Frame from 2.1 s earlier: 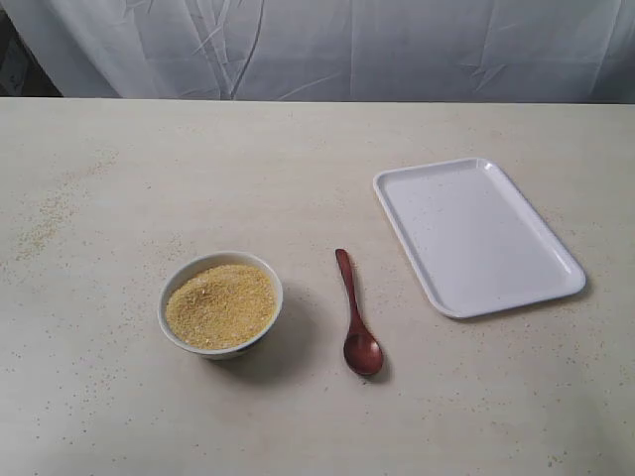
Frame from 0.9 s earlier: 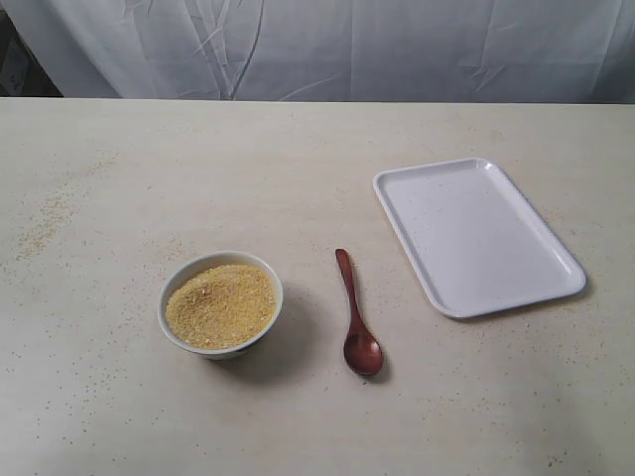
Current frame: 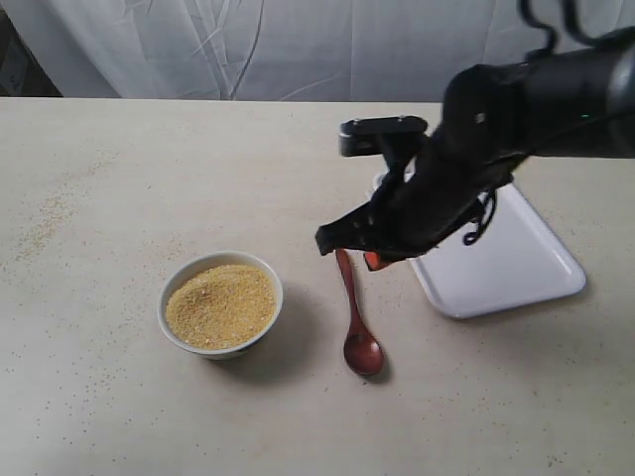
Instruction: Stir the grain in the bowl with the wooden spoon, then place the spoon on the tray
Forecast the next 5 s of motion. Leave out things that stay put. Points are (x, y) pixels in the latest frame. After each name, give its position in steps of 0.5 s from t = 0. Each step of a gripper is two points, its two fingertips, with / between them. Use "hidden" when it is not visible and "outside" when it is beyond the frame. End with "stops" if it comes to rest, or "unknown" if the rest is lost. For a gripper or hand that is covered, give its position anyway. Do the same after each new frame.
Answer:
dark red wooden spoon: (357, 319) (357, 319) (353, 297) (283, 284) (227, 275) (227, 275) (227, 276) (230, 275) (236, 273) (220, 236) (208, 224)
black gripper with orange fingers: (365, 255)/(372, 268) (335, 284)/(365, 277) (334, 263)/(350, 261) (275, 247)/(290, 248) (233, 230)/(246, 233) (255, 207)/(263, 211) (277, 183)/(281, 189) (274, 182)/(275, 192) (236, 202)/(238, 213) (214, 175)/(215, 183) (159, 171)/(164, 186)

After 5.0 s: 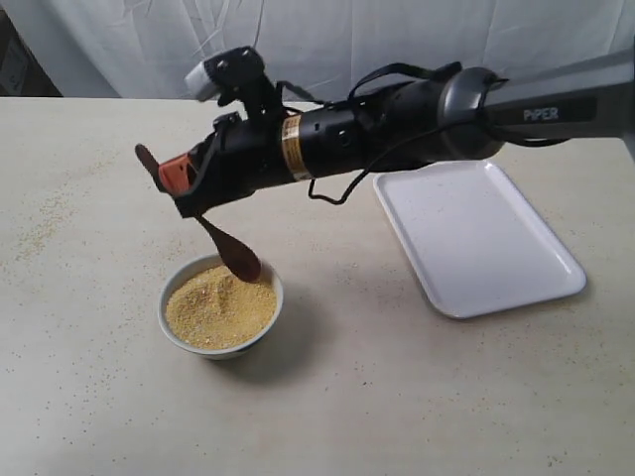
dark red wooden spoon: (208, 224) (190, 246) (205, 242) (194, 236) (175, 262) (185, 248) (175, 225) (169, 241) (184, 252) (209, 206) (328, 167)
black gripper with orange fingers: (159, 171)/(164, 186) (134, 202)/(139, 217) (148, 193)/(153, 208) (136, 184)/(141, 199) (113, 219)/(120, 234) (123, 205)/(129, 220) (113, 178)/(119, 194) (109, 198)/(116, 215) (125, 213)/(132, 229) (151, 156)/(157, 170) (282, 111)/(287, 122)

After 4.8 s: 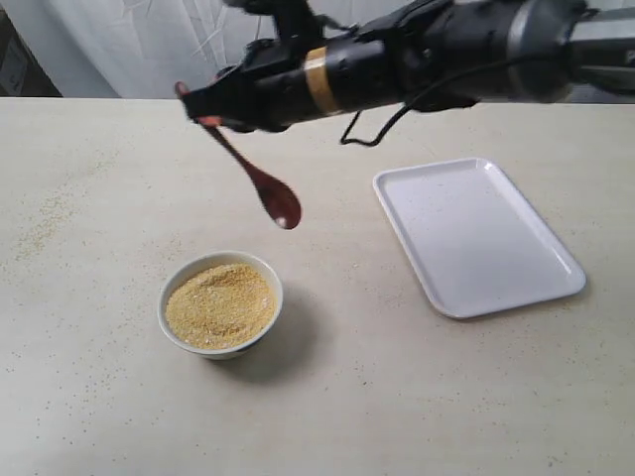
dark red wooden spoon: (249, 167) (446, 168) (443, 238) (438, 238) stops
black gripper with orange fingers: (196, 112)/(203, 123) (410, 109)/(413, 121) (418, 175)/(436, 192) (450, 93)/(451, 101) (624, 286)/(627, 295) outside outside outside outside outside outside

